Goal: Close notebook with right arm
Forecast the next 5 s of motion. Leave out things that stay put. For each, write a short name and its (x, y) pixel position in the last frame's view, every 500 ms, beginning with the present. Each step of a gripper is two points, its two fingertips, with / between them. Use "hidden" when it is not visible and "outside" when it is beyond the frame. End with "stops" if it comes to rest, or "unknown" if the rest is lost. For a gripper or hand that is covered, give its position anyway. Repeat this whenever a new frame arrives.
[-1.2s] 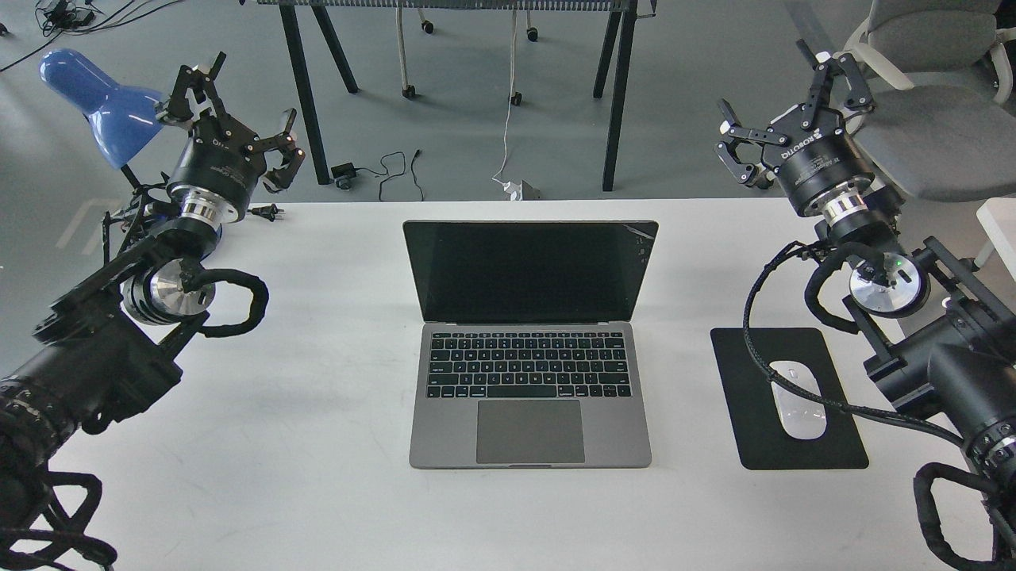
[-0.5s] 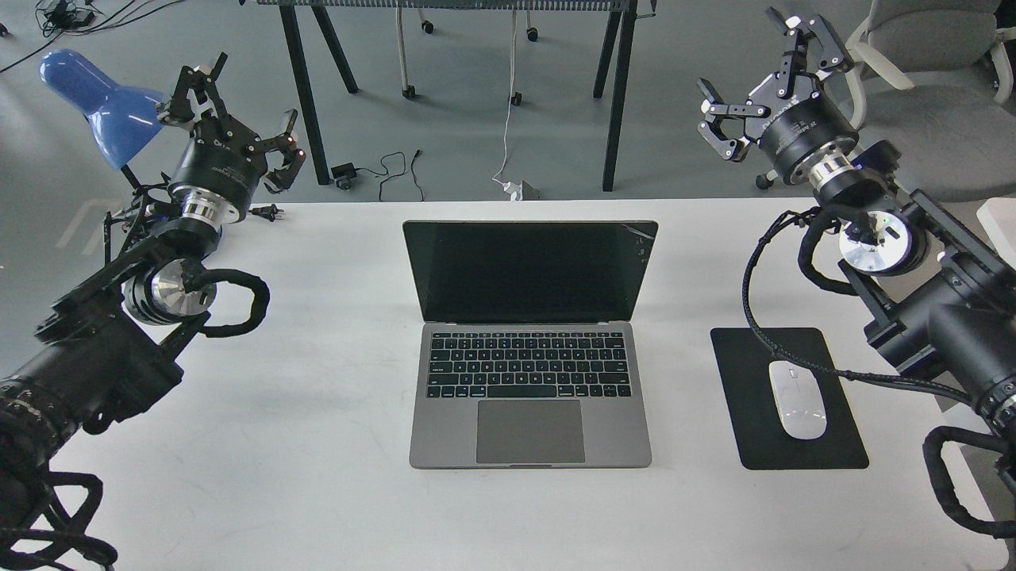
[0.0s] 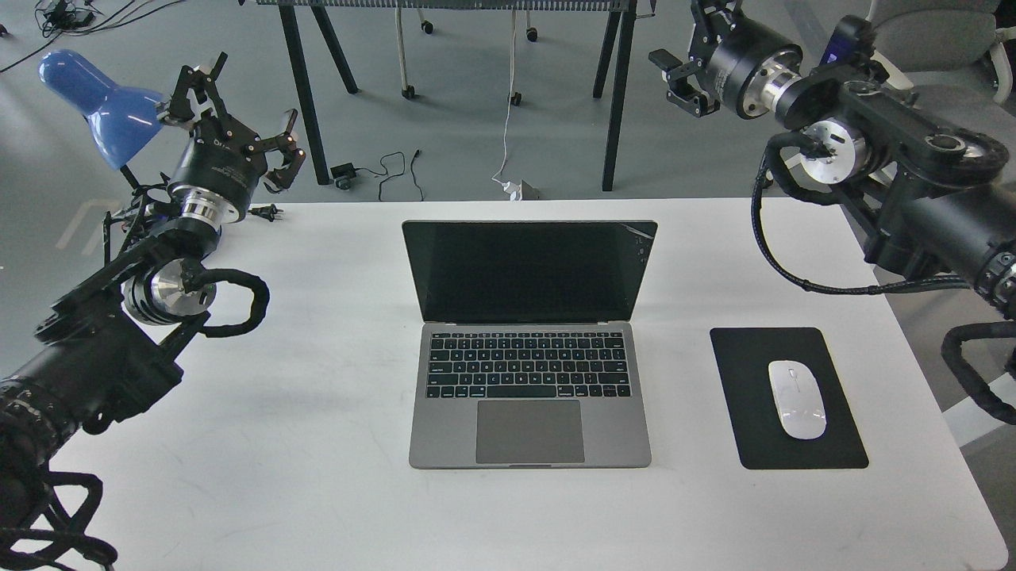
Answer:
grey laptop: (530, 344) (530, 344) (530, 344) (530, 346) (530, 356) (530, 376) (530, 394) stops
robot's right gripper: outside/(655, 49) (589, 38)/(605, 103) (572, 102)/(596, 158) (551, 130)/(579, 184) (534, 166)/(564, 218) (529, 218)/(561, 270) (546, 308)/(578, 357) (560, 377)/(593, 426) (570, 384)/(601, 433) (639, 89)/(626, 161) outside/(707, 30)

